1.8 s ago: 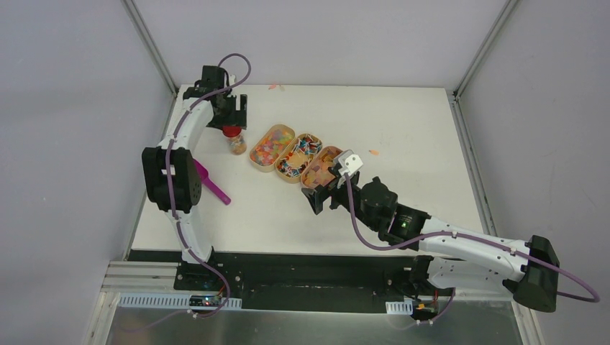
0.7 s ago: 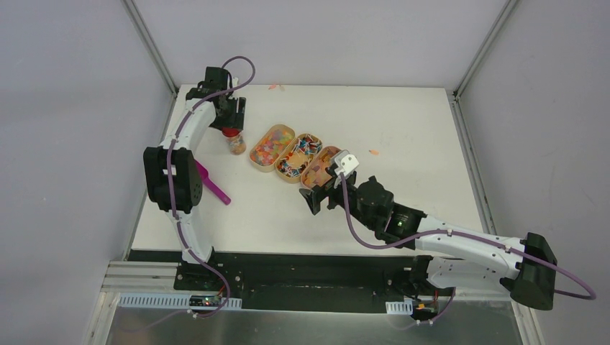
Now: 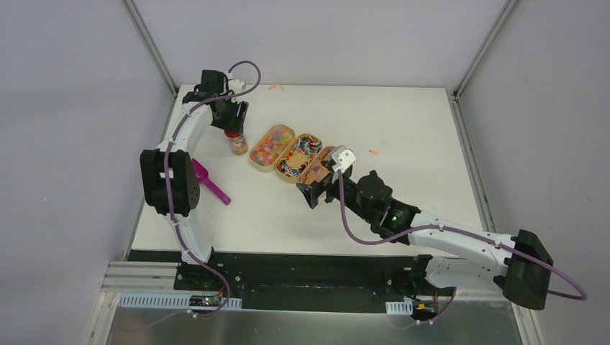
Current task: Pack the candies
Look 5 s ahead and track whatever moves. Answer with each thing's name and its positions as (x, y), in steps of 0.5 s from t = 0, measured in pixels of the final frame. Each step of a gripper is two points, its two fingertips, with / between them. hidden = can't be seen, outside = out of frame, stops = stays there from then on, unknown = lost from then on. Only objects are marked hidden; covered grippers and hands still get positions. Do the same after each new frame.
candy jar with red lid: (236, 141) (237, 145) (234, 150) (232, 153) (232, 155) (234, 158) (236, 161) (252, 162) (268, 164) (274, 167) (275, 168)
robot's left gripper: (229, 127)/(243, 132) (228, 133)/(243, 136) (223, 139)/(239, 142) (220, 142)/(236, 143) (219, 143)/(236, 144) (220, 145)/(236, 146) (227, 152)/(242, 155) (243, 151)/(256, 157) (259, 147)/(267, 161) (267, 153)/(271, 170) (270, 158)/(271, 175)
robot's right gripper: (297, 183)/(320, 162) (266, 172)/(283, 149) (238, 166)/(250, 144) (229, 163)/(240, 142) (223, 162)/(234, 144) (223, 161)/(232, 145) (232, 169)/(238, 152) (248, 170)/(252, 152) (259, 171)/(262, 153) (265, 178)/(265, 161) (268, 184)/(266, 166)

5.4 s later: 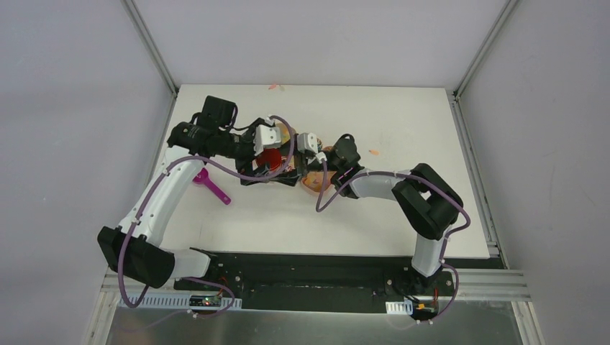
candy jar with red lid: (273, 165) (270, 160) (267, 155) (266, 154) (265, 156) (268, 159) (272, 162) (272, 166) (259, 167) (242, 167) (230, 165)
robot's left gripper: (268, 150)/(271, 179) (253, 134)/(270, 159) (237, 121)/(262, 129) (245, 136)/(272, 141) (248, 143)/(272, 146) (256, 149)/(272, 154) (263, 156)/(273, 169) (260, 156)/(270, 174) (247, 137)/(269, 157) (205, 88)/(242, 89) (207, 108)/(242, 108)
robot's right gripper: (265, 175)/(265, 155) (265, 170)/(268, 151) (259, 164)/(267, 147) (258, 162)/(267, 145) (257, 161)/(267, 145) (258, 164)/(267, 148) (263, 176)/(266, 158) (261, 180)/(263, 161) (258, 177)/(260, 158) (234, 174)/(240, 157) (224, 173)/(231, 157)

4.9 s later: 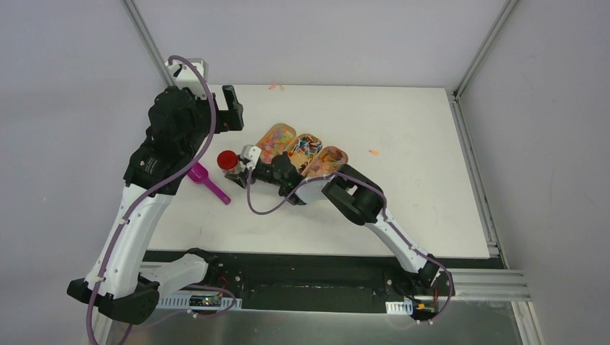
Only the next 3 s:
robot's left gripper: (206, 104)/(241, 105) (207, 111)/(242, 112) (206, 110)/(241, 112) (228, 113)/(260, 120) (235, 135)/(263, 146) (243, 146)/(269, 157) (243, 145)/(270, 156)
robot's right gripper: (226, 173)/(232, 157) (223, 175)/(233, 153) (231, 174)/(243, 149) (271, 178)/(290, 153) (332, 169)/(359, 157) (352, 175)/(382, 172) (353, 175)/(382, 171)

